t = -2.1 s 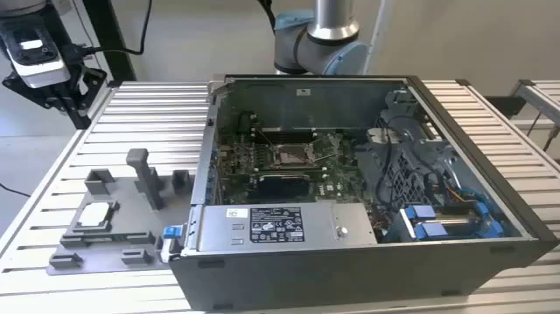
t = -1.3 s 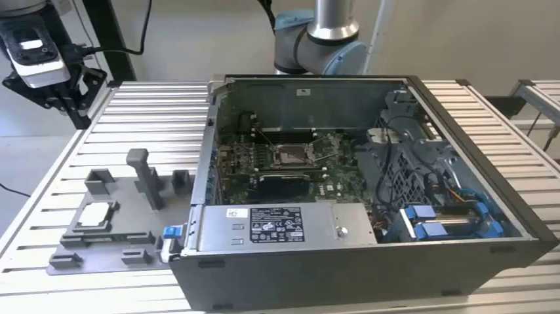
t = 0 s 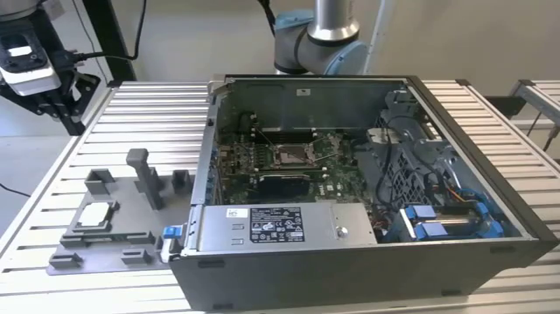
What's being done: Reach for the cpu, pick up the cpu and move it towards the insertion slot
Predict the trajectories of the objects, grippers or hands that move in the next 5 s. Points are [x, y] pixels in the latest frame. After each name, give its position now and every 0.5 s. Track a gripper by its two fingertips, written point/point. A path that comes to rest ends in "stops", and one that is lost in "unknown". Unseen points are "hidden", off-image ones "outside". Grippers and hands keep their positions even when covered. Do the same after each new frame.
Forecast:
black two-finger gripper: [74, 135]/[81, 133] [69, 140]/[76, 139] [66, 140]/[73, 139] [54, 139]/[81, 138] [46, 138]/[86, 137] [47, 140]/[86, 138] [48, 144]/[87, 142] [46, 144]/[88, 142] [45, 145]/[90, 143] [47, 148]/[91, 146] [48, 151]/[92, 149]

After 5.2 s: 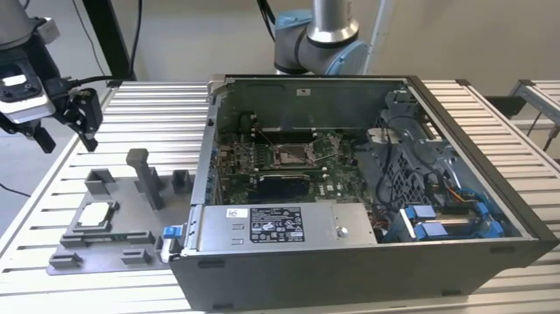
black two-finger gripper: [49, 152]/[92, 150] [50, 154]/[93, 152] [51, 155]/[94, 153] [53, 156]/[95, 154] [55, 160]/[96, 158] [58, 163]/[98, 162] [60, 167]/[100, 165] [62, 171]/[101, 169] [64, 175]/[103, 174] [65, 180]/[104, 178] [66, 185]/[104, 183]

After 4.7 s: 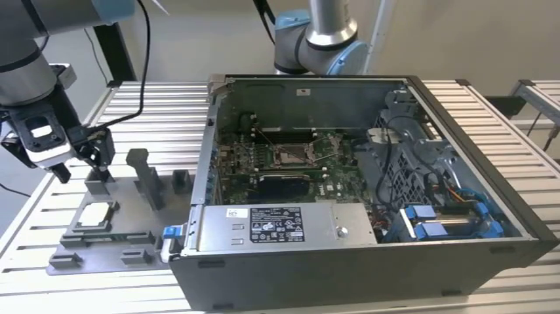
black two-finger gripper: [66, 181]/[104, 180] [66, 187]/[104, 185] [66, 192]/[104, 190] [67, 195]/[105, 193] [68, 198]/[106, 197] [69, 201]/[107, 200] [71, 205]/[109, 203] [72, 208]/[110, 206] [73, 211]/[110, 209] [74, 213]/[111, 212] [75, 216]/[111, 214]

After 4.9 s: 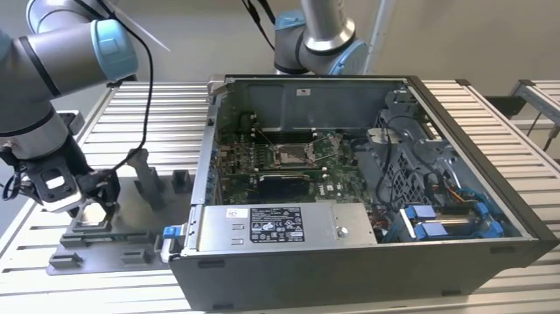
silver square CPU: [95, 214] [95, 214] [95, 214] [95, 214] [95, 214] [91, 209] [86, 204] [81, 198] [77, 193] [73, 188] [69, 182]
black two-finger gripper: [74, 215]/[111, 214] [76, 217]/[112, 215] [77, 217]/[111, 215] [80, 217]/[109, 215] [80, 217]/[109, 215] [77, 213]/[106, 211] [72, 208]/[102, 206] [67, 202]/[98, 200] [63, 197]/[95, 195] [59, 192]/[92, 189] [55, 187]/[88, 184]

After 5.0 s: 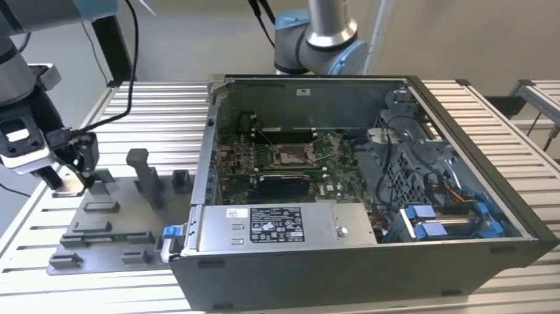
silver square CPU: [69, 182] [63, 175] [58, 168] [52, 161] [46, 153] [40, 145] [33, 137] [28, 130] [24, 126] stops
black two-finger gripper: [55, 187]/[88, 184] [49, 179]/[83, 177] [43, 171]/[78, 169] [37, 163]/[73, 161] [30, 155]/[67, 153] [24, 147]/[62, 145] [17, 139]/[57, 137] [11, 132]/[53, 130] [7, 127]/[50, 126] stops

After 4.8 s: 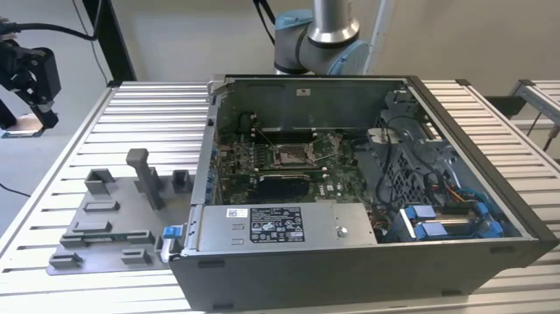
silver square CPU: [24, 126] [34, 125] [43, 125] [55, 125] [64, 124] [75, 124] [87, 124] [98, 123] [111, 123] [125, 122] [136, 122]
black two-finger gripper: [7, 127]/[50, 126] [17, 127]/[59, 125] [27, 127]/[68, 125] [39, 126]/[80, 125] [48, 126]/[88, 125] [59, 126]/[98, 124] [71, 126]/[109, 124] [83, 125]/[120, 124] [95, 125]/[132, 123] [108, 125]/[146, 123] [120, 124]/[157, 123]

